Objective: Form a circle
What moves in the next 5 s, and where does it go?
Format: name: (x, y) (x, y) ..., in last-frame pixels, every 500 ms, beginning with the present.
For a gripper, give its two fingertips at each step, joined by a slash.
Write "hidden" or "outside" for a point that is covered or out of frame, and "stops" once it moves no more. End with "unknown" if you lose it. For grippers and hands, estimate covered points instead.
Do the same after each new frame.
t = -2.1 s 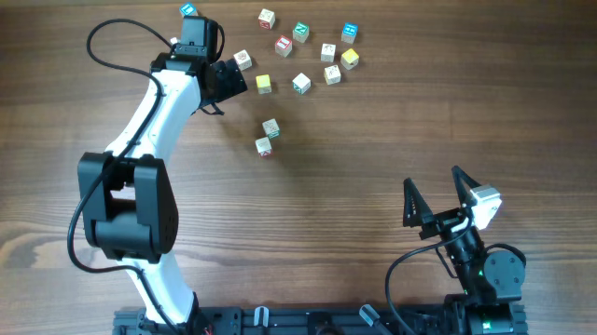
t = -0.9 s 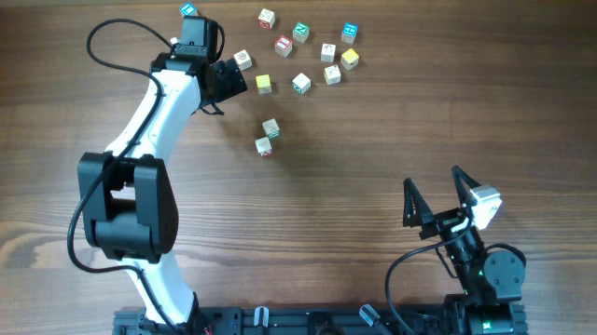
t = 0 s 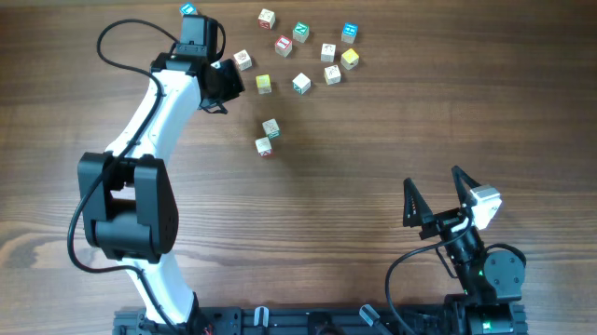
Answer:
robot's left gripper: (230, 90)/(232, 89) (226, 16)/(226, 16) (238, 23)/(238, 23) (244, 32)/(244, 32) (258, 50)/(258, 50) (260, 62)/(260, 62) (259, 71)/(259, 71) (255, 71)/(261, 70) (245, 70)/(267, 64) (248, 74)/(261, 70) (238, 66)/(263, 59)

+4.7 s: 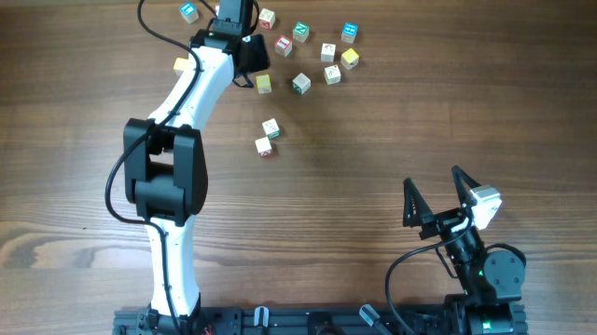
yellow block: (264, 84) (264, 84) (260, 80) (257, 77) (277, 97) (307, 125) (321, 137) (327, 151) (331, 163) hidden hidden
robot's left gripper: (246, 61)/(262, 57) (243, 72)/(267, 65) (259, 82)/(278, 78) (261, 77)/(270, 75) (263, 92)/(274, 91) (305, 118)/(317, 118) (322, 131)/(334, 132) (323, 131)/(335, 133) (329, 158)/(340, 161) (337, 153)/(348, 155) (337, 154)/(347, 156)

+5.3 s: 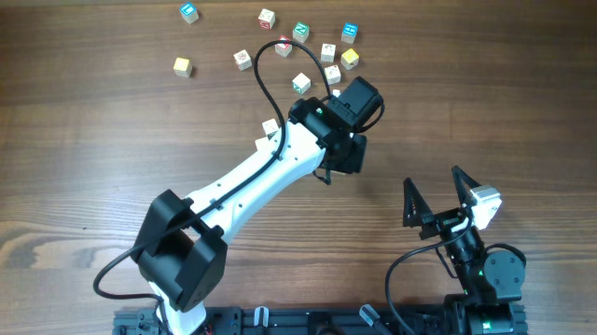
yellow block: (339, 166) (338, 169) (337, 172) hidden hidden hidden hidden (307, 134) hidden hidden hidden
robot's left gripper: (337, 158)/(347, 160) (337, 160)/(347, 162) (335, 161)/(346, 163) (340, 159)/(350, 162) (313, 135)/(321, 135) (311, 125)/(319, 127) (298, 118)/(306, 120) (297, 119)/(306, 122) (297, 119)/(305, 121) (298, 119)/(307, 123) (290, 120)/(299, 123)

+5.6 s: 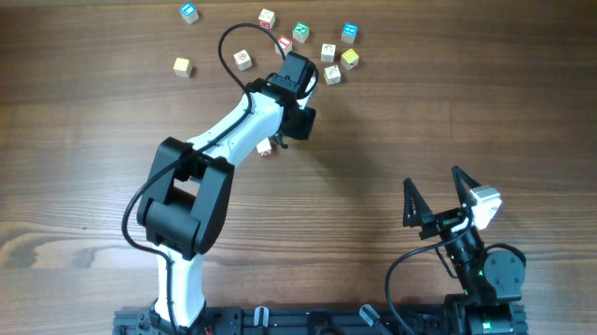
robot's left gripper: (291, 123)/(301, 127) (290, 123)/(302, 127) (289, 125)/(301, 130) (289, 126)/(300, 131) (283, 125)/(300, 133) (286, 118)/(304, 125) (256, 105)/(279, 103) (250, 117)/(274, 112) (256, 123)/(277, 121) (258, 122)/(277, 120) (262, 122)/(274, 120)

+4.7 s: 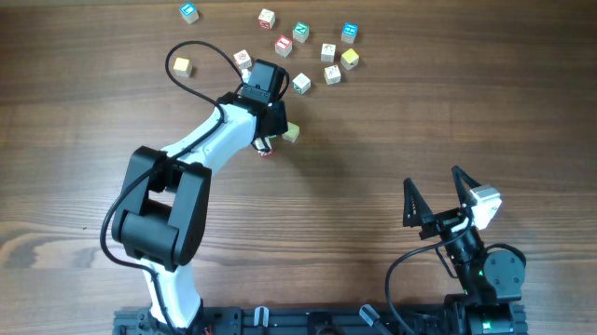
robot's left gripper: (260, 122)/(276, 120) (263, 120)/(274, 118) (262, 122)/(274, 120) (263, 121)/(274, 119) (264, 123)/(277, 120) (264, 123)/(276, 120) (260, 119)/(281, 114) (180, 104)/(212, 84) (144, 122)/(176, 95) stops
robot's right gripper: (407, 179)/(452, 167) (407, 179)/(452, 167) (407, 180)/(452, 167) (407, 180)/(452, 167) (407, 180)/(452, 167) (407, 179)/(452, 167) (407, 180)/(452, 167) (407, 179)/(452, 167) (407, 179)/(452, 167) (407, 182)/(450, 170) (415, 100)/(465, 100)

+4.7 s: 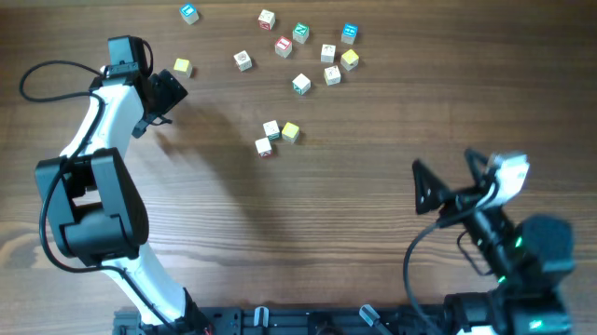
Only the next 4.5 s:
white block with yellow side: (332, 74) (332, 74) (332, 74) (332, 74) hidden hidden (334, 75) hidden hidden (329, 181)
robot's right gripper: (416, 161)/(464, 149) (407, 52)/(456, 56) (327, 45)/(341, 42) (317, 74)/(340, 68) (325, 78)/(347, 72) (325, 75)/(346, 69) (324, 67)/(345, 61) (326, 74)/(342, 69) (337, 66)/(347, 63) (333, 151)/(343, 148)

